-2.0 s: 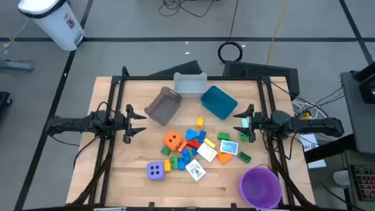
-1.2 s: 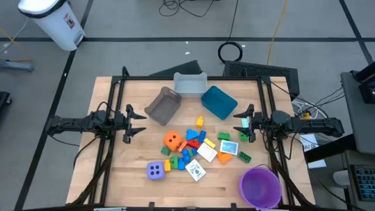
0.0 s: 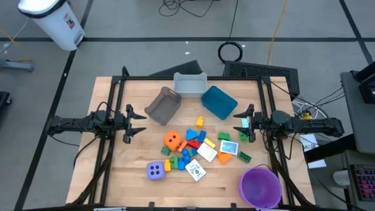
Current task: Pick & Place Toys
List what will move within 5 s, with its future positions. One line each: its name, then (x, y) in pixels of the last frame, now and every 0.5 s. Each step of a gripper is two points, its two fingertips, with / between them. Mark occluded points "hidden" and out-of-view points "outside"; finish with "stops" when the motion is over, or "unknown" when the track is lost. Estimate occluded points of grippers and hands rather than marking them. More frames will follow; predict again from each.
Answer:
robot's left gripper: (147, 118)/(146, 128) (147, 118)/(146, 128) (147, 118)/(146, 128) (147, 118)/(146, 128) (147, 118)/(146, 128) (147, 120)/(144, 127) (152, 138)/(147, 149) (153, 163)/(148, 175) (152, 163)/(149, 178) (158, 167)/(156, 182) (156, 159)/(157, 173)

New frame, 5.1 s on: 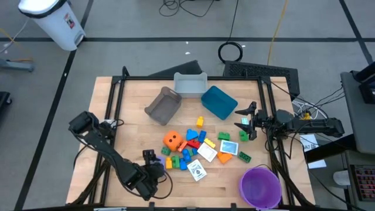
purple foam die: (158, 165) (157, 164) (155, 162) (159, 141) (160, 113) (162, 97) (165, 95) (168, 92) (169, 94) (170, 98) (170, 99)
robot's left gripper: (155, 159)/(155, 173) (154, 161)/(154, 171) (154, 156)/(155, 165) (157, 138)/(160, 147) (155, 105)/(159, 111) (157, 92)/(161, 98) (163, 89)/(167, 94) (167, 92)/(171, 97) (168, 95)/(171, 100) (170, 97)/(173, 103) (170, 96)/(174, 104)

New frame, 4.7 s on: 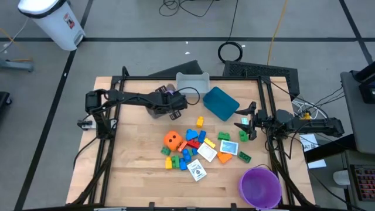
robot's left gripper: (170, 97)/(173, 103) (170, 95)/(175, 104) (170, 94)/(175, 104) (173, 90)/(178, 101) (170, 102)/(175, 113) (169, 121)/(172, 132) (168, 130)/(172, 140) (168, 137)/(172, 147) (166, 129)/(171, 138) (163, 122)/(168, 131) (165, 127)/(170, 134)

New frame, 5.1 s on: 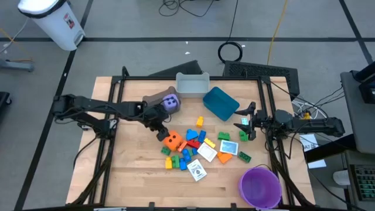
robot's left gripper: (165, 128)/(170, 136) (167, 135)/(171, 142) (169, 134)/(173, 140) (170, 133)/(175, 139) (172, 133)/(176, 140) (172, 133)/(176, 140) (173, 134)/(175, 139) (172, 133)/(174, 138) (171, 129)/(173, 134) (169, 126)/(170, 129) (168, 130)/(169, 133)

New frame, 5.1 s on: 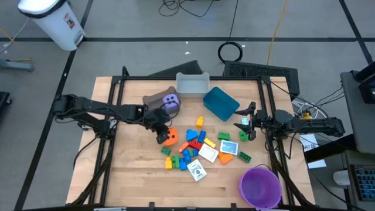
orange foam die: (169, 137) (169, 142) (170, 142) (171, 141) (172, 140) (173, 141) (173, 134) (173, 127) (173, 121) (166, 113) (156, 107)
robot's left gripper: (168, 131)/(169, 134) (166, 135)/(168, 143) (166, 135)/(169, 145) (168, 136)/(171, 143) (169, 132)/(171, 139) (171, 135)/(172, 142) (171, 135)/(172, 139) (173, 129)/(174, 133) (173, 114)/(174, 117) (168, 108)/(168, 108) (159, 97)/(159, 98)

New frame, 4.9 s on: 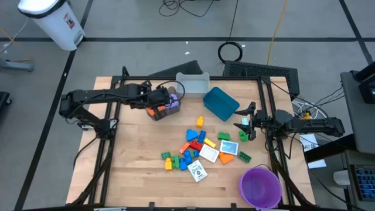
robot's left gripper: (160, 99)/(160, 99) (160, 98)/(161, 99) (156, 102)/(157, 104) (146, 106)/(147, 109) (145, 111)/(146, 113) (147, 117)/(148, 120) (147, 121)/(147, 124) stops
robot's right gripper: (233, 126)/(233, 116) (233, 126)/(233, 116) (233, 126)/(233, 116) (233, 126)/(233, 116) (233, 126)/(233, 116) (233, 126)/(233, 116) (233, 126)/(233, 116) (233, 126)/(233, 116) (233, 125)/(234, 115) (238, 120)/(237, 110) (239, 112)/(240, 103)

